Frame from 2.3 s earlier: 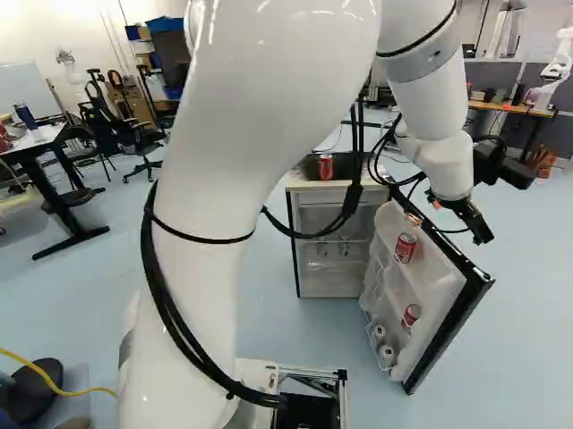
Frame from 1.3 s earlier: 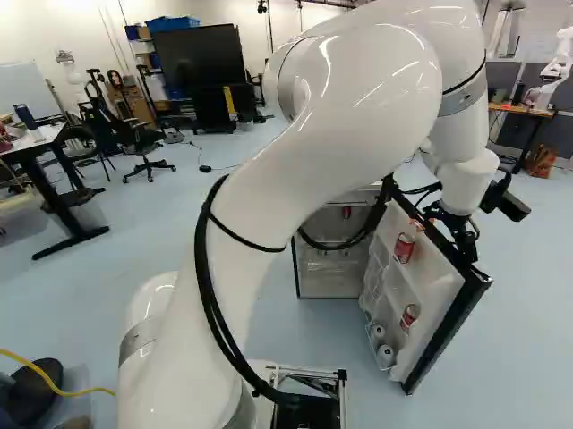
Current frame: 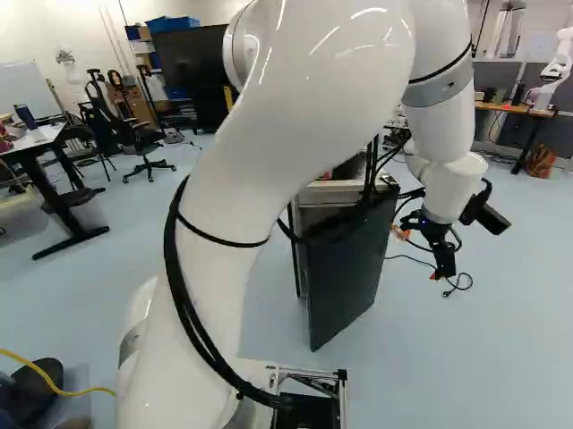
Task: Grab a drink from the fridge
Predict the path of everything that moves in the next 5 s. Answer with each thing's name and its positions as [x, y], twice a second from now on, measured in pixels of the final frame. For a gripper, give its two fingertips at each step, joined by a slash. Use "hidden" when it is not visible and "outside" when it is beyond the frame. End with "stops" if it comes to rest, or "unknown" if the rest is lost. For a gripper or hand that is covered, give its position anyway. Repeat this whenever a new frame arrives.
black mini fridge door: [348, 265] [341, 253] [340, 247] stops
robot's right gripper: [407, 242]/[433, 278] [403, 254]/[438, 289] [399, 263]/[445, 292] [389, 265]/[441, 282] [377, 265]/[427, 267] [359, 266]/[404, 260] [339, 257]/[380, 245] [329, 246]/[368, 233] [325, 243]/[363, 231] [323, 236]/[360, 224] [321, 230]/[357, 218]

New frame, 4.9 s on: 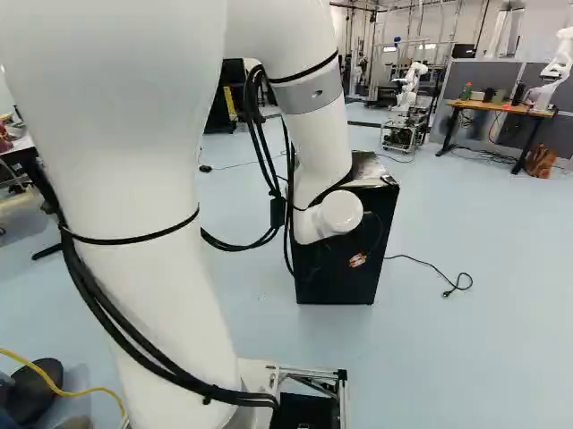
robot's right gripper: [322, 231]/[358, 220] [320, 227]/[356, 215] [320, 223]/[355, 212] [319, 219]/[355, 209] [318, 214]/[353, 207] [315, 211]/[350, 205] [310, 208]/[344, 202] [307, 205]/[340, 199] stops

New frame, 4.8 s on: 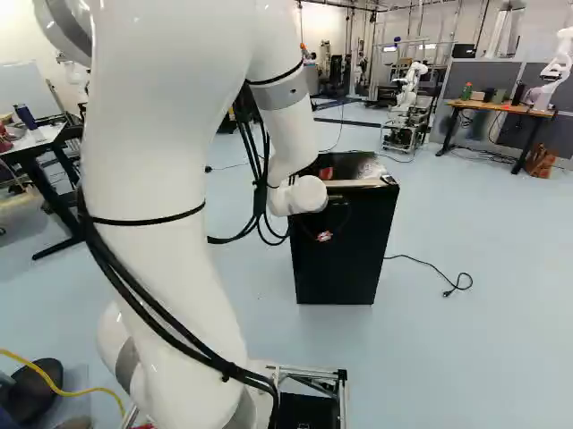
red soda can: [326, 167] [326, 167] [326, 167] [326, 167] [326, 167] [326, 167] [328, 164] [327, 158] [327, 152] [323, 151] [314, 154]
robot's right gripper: [304, 208]/[338, 201] [304, 195]/[340, 191] [310, 174]/[346, 171] [309, 168]/[343, 167] [313, 169]/[346, 169] [316, 166]/[346, 166] [325, 160]/[337, 160] [326, 152]/[338, 151] [326, 146]/[338, 146] [322, 147]/[335, 147] [313, 150]/[326, 150]

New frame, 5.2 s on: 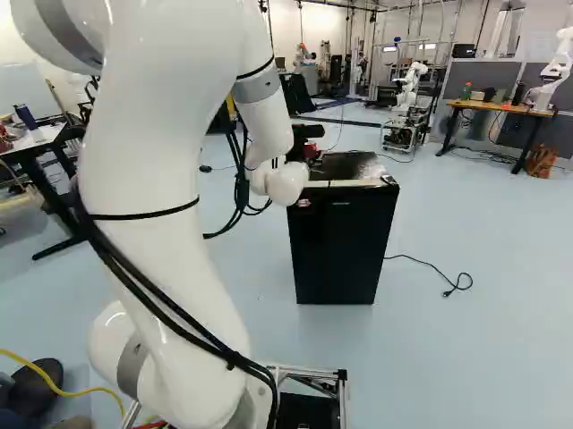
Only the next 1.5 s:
red soda can: [310, 156] [292, 166] [277, 180] [267, 194]
robot's right gripper: [308, 152]/[321, 152] [291, 163]/[304, 163] [275, 179]/[289, 179] [266, 193]/[280, 193]

